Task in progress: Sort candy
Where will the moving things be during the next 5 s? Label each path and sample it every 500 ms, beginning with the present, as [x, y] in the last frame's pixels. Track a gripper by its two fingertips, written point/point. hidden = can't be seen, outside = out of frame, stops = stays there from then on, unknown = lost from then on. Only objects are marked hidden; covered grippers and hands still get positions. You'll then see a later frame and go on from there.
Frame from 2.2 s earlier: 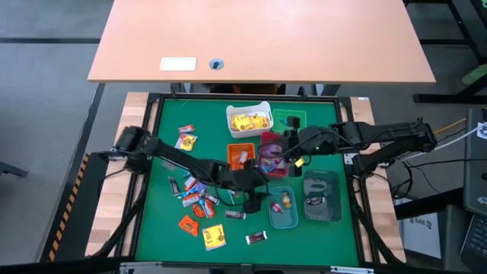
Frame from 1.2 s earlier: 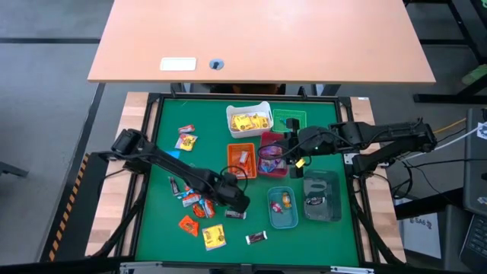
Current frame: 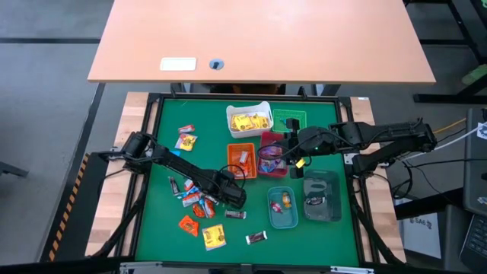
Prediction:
small teal wrapped candy: hidden hidden hidden hidden [285, 113] [291, 114] [296, 115] hidden [290, 123] stops
robot's left gripper: [224, 197]/[226, 198] [224, 199]/[224, 199] [231, 198]/[231, 198] [269, 153]/[269, 153] [286, 116]/[286, 116] [285, 114]/[285, 114] [297, 113]/[297, 113] [295, 111]/[297, 117] [281, 108]/[284, 113] [221, 97]/[224, 103] [187, 115]/[190, 120]
robot's right gripper: [272, 155]/[272, 146] [275, 156]/[274, 147] [278, 156]/[277, 147] [279, 154]/[278, 145] [281, 141]/[282, 132] stops

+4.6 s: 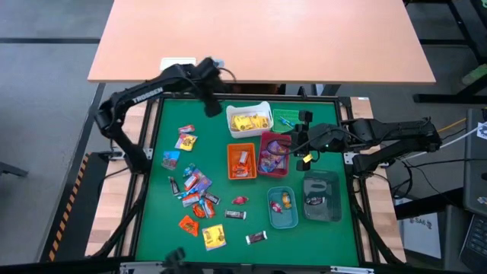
orange and white candy bar: [186, 129] [186, 129] hidden hidden hidden hidden hidden [245, 151] [243, 153] stops
robot's left gripper: [214, 98]/[217, 104] [185, 118]/[188, 122] [184, 124]/[188, 132] [187, 126]/[190, 131] [191, 129]/[192, 131] [204, 131]/[205, 133] [231, 148]/[232, 150] [242, 149]/[243, 154] [243, 151]/[243, 160] [220, 160]/[219, 169] [213, 168]/[213, 177]
robot's right gripper: [281, 144]/[282, 135] [281, 144]/[282, 135] [281, 144]/[282, 135] [281, 144]/[282, 135] [281, 144]/[282, 135] [281, 149]/[281, 140] [281, 149]/[281, 140] [281, 149]/[281, 140] [271, 164]/[270, 155] [249, 182]/[247, 174] [244, 196]/[242, 189]

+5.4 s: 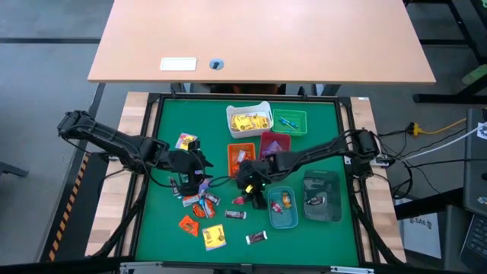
red wrapped candy: [240, 200] [240, 200] [239, 200] [239, 200] [239, 200] [238, 200] hidden hidden [284, 220] stops
robot's left gripper: [213, 168]/[213, 177] [213, 168]/[213, 177] [214, 168]/[213, 177] [214, 168]/[213, 177] [214, 168]/[213, 177] [214, 168]/[213, 177] [213, 169]/[213, 178] [200, 192]/[197, 201] [189, 216]/[184, 224] [191, 220]/[186, 228] [191, 222]/[187, 230]
robot's right gripper: [244, 202]/[242, 196] [242, 205]/[239, 193] [242, 206]/[239, 194] [242, 203]/[240, 191] [242, 203]/[240, 195] [241, 201]/[239, 196] [267, 201]/[265, 196] [284, 209]/[283, 204] [284, 209]/[281, 197] stops

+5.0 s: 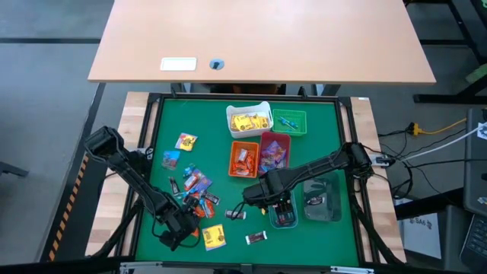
orange candy packet: [190, 226] [191, 226] [197, 224] [222, 206] [243, 170] [248, 157] stops
robot's left gripper: [191, 222]/[187, 230] [190, 225]/[188, 228] [195, 226]/[194, 230] [220, 204]/[219, 207] [243, 168]/[243, 171] [245, 158]/[245, 162] [244, 154]/[245, 162] [245, 159]/[245, 167] [244, 164]/[245, 172] stops
robot's right gripper: [284, 209]/[281, 197] [283, 209]/[280, 197] [283, 209]/[280, 197] [283, 209]/[280, 197] [282, 210]/[280, 198] [283, 212]/[281, 200] [265, 230]/[261, 217] [257, 250]/[253, 237] [257, 248]/[254, 236] [258, 243]/[257, 230] [259, 243]/[257, 231]

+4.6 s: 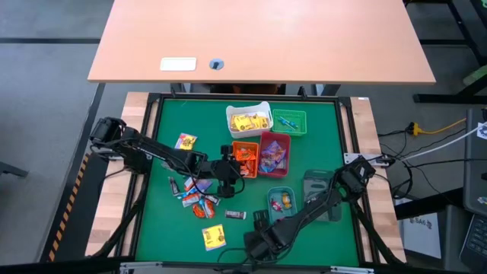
robot's left gripper: [245, 166]/[245, 175] [245, 167]/[245, 176] [242, 171]/[241, 179] [232, 183]/[230, 192] [227, 195]/[224, 204] [226, 197]/[223, 206] [226, 198]/[224, 206] [227, 198]/[225, 207] [227, 198]/[225, 208] [234, 207]/[231, 219] [233, 206]/[231, 218]
robot's right gripper: [258, 243]/[256, 230] [259, 243]/[257, 231] [260, 244]/[258, 235] [258, 244]/[257, 239] [255, 247]/[254, 241] [271, 229]/[270, 223] [279, 219]/[278, 214] [320, 199]/[321, 194] [331, 203]/[333, 195] [332, 205]/[335, 194] [324, 208]/[328, 196]

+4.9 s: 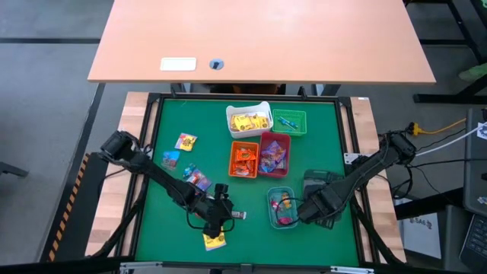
brown mini chocolate bar: [236, 215] [236, 215] [236, 215] [237, 215] [239, 215] [246, 218] [258, 221] [259, 216] stops
robot's left gripper: [234, 207]/[231, 218] [233, 207]/[231, 218] [232, 209]/[230, 220] [231, 212]/[230, 217] [232, 213]/[231, 217] [241, 217]/[240, 221] [254, 219]/[253, 223] [260, 212]/[259, 216] stops
robot's right gripper: [329, 208]/[332, 197] [295, 209]/[299, 198] [269, 226]/[269, 213] [264, 229]/[265, 216] [263, 229]/[264, 216] [258, 227]/[259, 214] [258, 226]/[259, 213] [260, 223]/[264, 213] [262, 213]/[267, 204] [268, 220]/[273, 211] [269, 220]/[273, 213]

